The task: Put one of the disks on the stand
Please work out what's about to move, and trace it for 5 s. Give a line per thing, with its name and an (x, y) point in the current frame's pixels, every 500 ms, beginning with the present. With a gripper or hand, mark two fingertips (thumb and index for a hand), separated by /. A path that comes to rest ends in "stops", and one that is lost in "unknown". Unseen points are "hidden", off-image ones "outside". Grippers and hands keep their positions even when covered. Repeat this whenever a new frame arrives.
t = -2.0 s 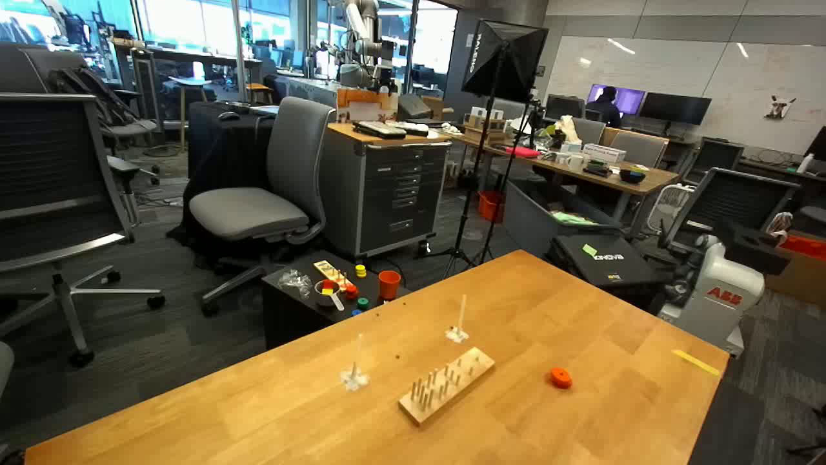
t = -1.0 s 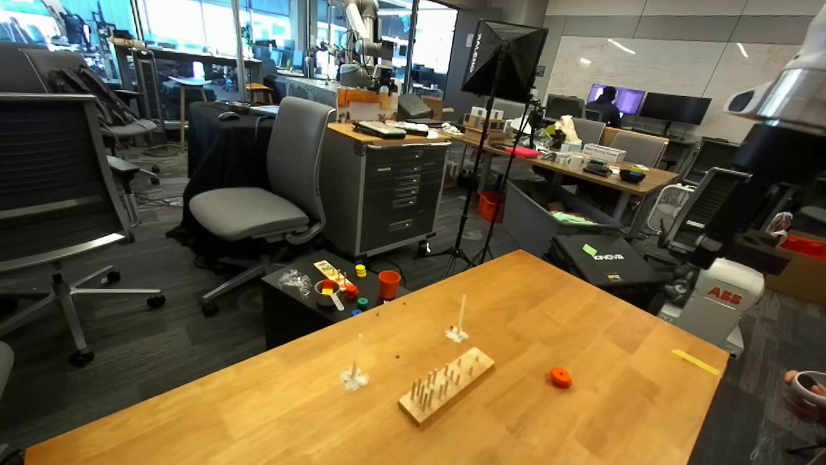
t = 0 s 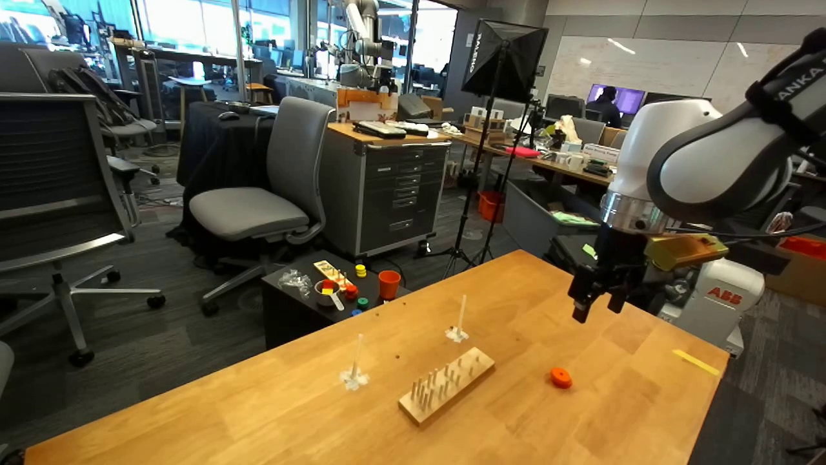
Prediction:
orange disk: (560, 376) (560, 376) (560, 376) (560, 376) (560, 376) (560, 376) (559, 376) (559, 376) (558, 376) (542, 364) (524, 350)
gripper: (612, 311)/(580, 321) (616, 338)/(584, 350) (609, 342)/(576, 353) (599, 354)/(566, 364) (587, 359)/(555, 369) (579, 362)/(547, 373) (568, 369)/(547, 376) (572, 365)/(541, 376) (561, 373)/(544, 379) (560, 373)/(545, 379) (546, 354)/(532, 359)

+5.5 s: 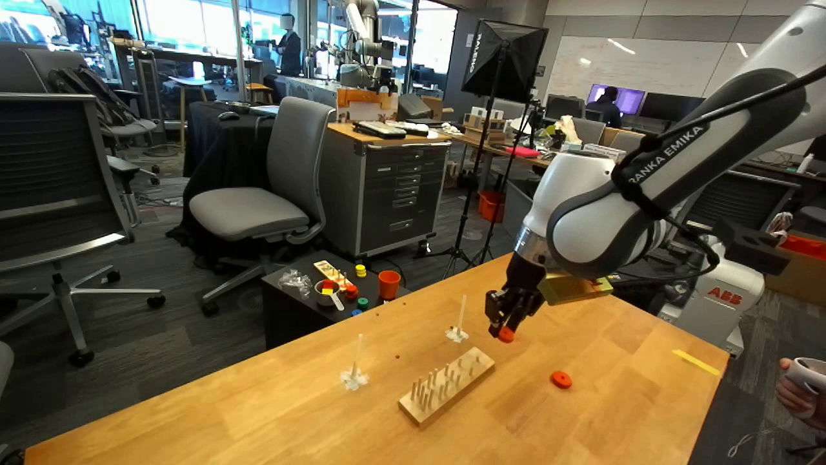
orange disk: (505, 335) (481, 355) (469, 369) (461, 365) (462, 364) (463, 362) (462, 358) (460, 355) (457, 362) (457, 367) (456, 369)
human hand: (807, 371)/(782, 363) (797, 387)/(773, 379) (789, 387)/(766, 378) (789, 376)/(767, 368) (785, 378)/(763, 370) (781, 380)/(759, 371) (777, 381)/(756, 372) (782, 387)/(759, 378) (780, 391)/(757, 382) (782, 387)/(760, 378) outside
gripper: (508, 332)/(493, 335) (485, 354)/(469, 358) (473, 366)/(457, 371) (465, 361)/(450, 366) (467, 354)/(452, 359) (469, 360)/(454, 365) (467, 355)/(452, 360) (465, 352)/(450, 358) (461, 358)/(446, 364) (465, 361)/(447, 369) (480, 349)/(447, 361)

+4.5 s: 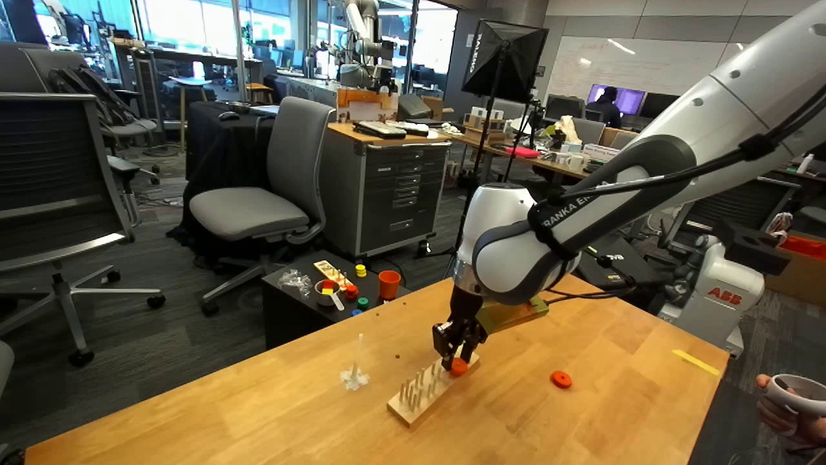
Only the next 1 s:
gripper: (464, 361)/(447, 368) (479, 351)/(447, 364) (493, 288)/(460, 297)

